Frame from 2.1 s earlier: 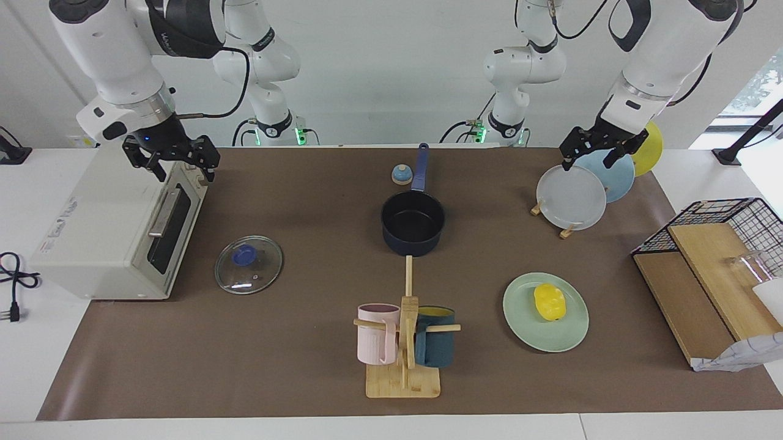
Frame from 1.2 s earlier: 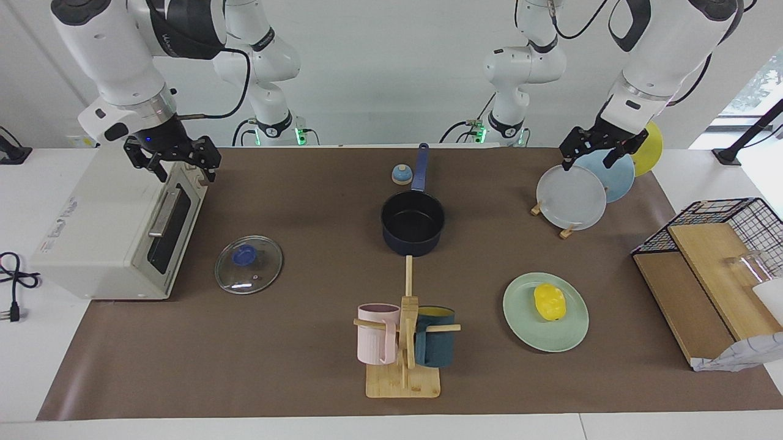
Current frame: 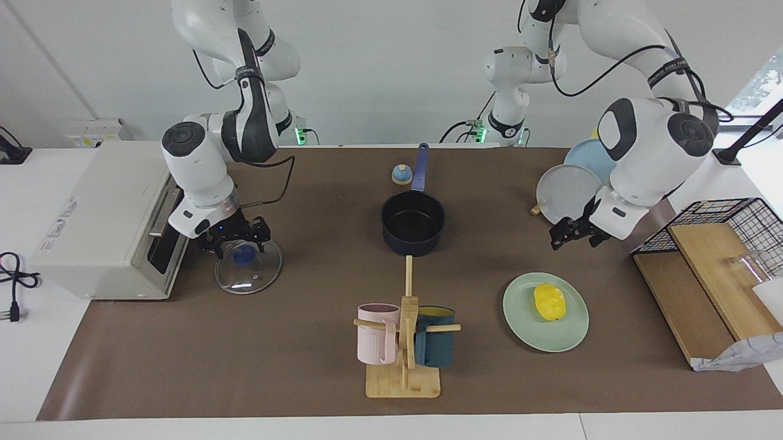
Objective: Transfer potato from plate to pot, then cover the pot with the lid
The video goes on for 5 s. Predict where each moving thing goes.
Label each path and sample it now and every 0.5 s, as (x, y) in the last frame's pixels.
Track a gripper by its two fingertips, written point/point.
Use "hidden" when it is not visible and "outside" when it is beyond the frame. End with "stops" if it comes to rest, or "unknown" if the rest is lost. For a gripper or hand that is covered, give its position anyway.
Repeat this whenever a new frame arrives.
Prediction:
yellow potato: (549, 301) (550, 301) (551, 302) (552, 304) (553, 305) (552, 277) (511, 223) (425, 204) (411, 213) stops
glass lid with blue knob: (248, 264) (248, 264) (248, 264) (248, 264) (250, 264) (250, 263) (250, 260) (251, 255) (258, 249) (265, 245) (285, 239)
robot's left gripper: (557, 246)/(592, 243) (540, 284)/(575, 281) (537, 296)/(571, 293) (536, 304)/(570, 301) (539, 305)/(564, 303) (546, 288)/(571, 285) (500, 213)/(525, 209) (406, 205)/(428, 204) (397, 215)/(418, 214) (395, 222)/(416, 221) (395, 222)/(417, 222)
robot's right gripper: (220, 256)/(258, 250) (227, 265)/(263, 258) (226, 264)/(262, 257) (228, 263)/(261, 257) (233, 264)/(257, 259) (234, 264)/(258, 259) (232, 259)/(257, 255) (234, 253)/(260, 247) (240, 248)/(266, 241) (248, 243)/(275, 235) (270, 235)/(297, 228)

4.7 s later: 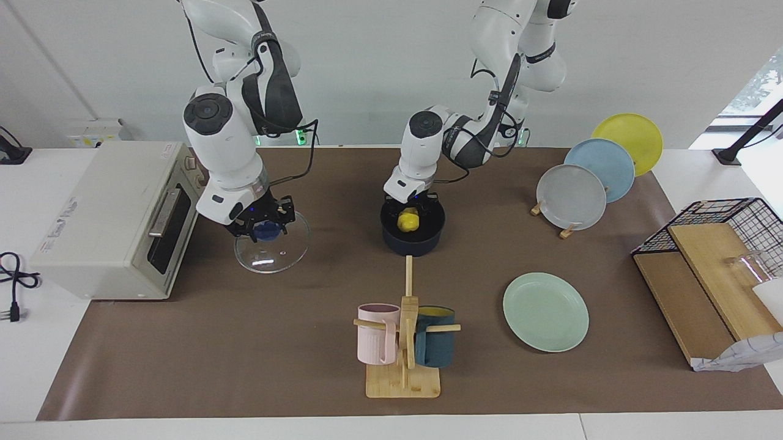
glass lid with blue knob: (272, 242) (292, 237) (303, 234) (378, 205) (403, 207) (413, 212) stops
robot's left gripper: (395, 222)/(416, 221) (395, 222)/(424, 221) (443, 201)/(478, 198) (553, 177)/(592, 176) (581, 167)/(622, 165) (591, 160)/(633, 158) (585, 166)/(626, 164) stops
robot's right gripper: (255, 239)/(282, 232) (275, 234)/(302, 227) (287, 230)/(313, 224) (370, 198)/(394, 193) (400, 198)/(423, 195) (400, 210)/(423, 208) stops

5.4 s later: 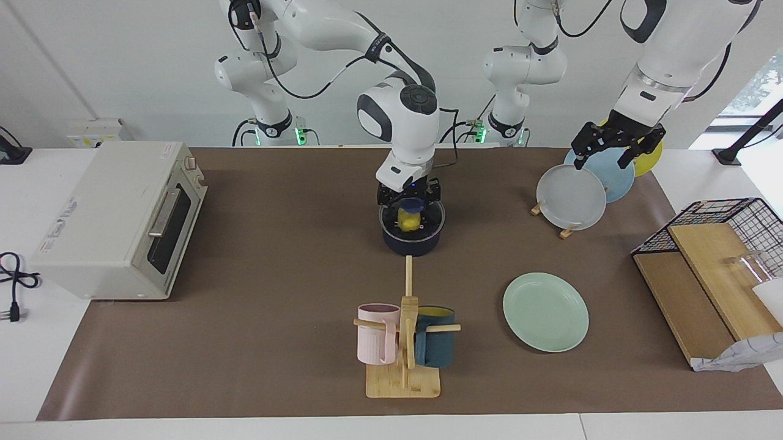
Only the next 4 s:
robot's right gripper: (390, 212)/(423, 210) (353, 201)/(391, 202) (291, 203)/(333, 203) (221, 204)/(265, 207) (196, 179)/(241, 181) (183, 178)/(229, 179) (183, 179)/(228, 181) (175, 179)/(220, 181) (168, 177)/(213, 180)

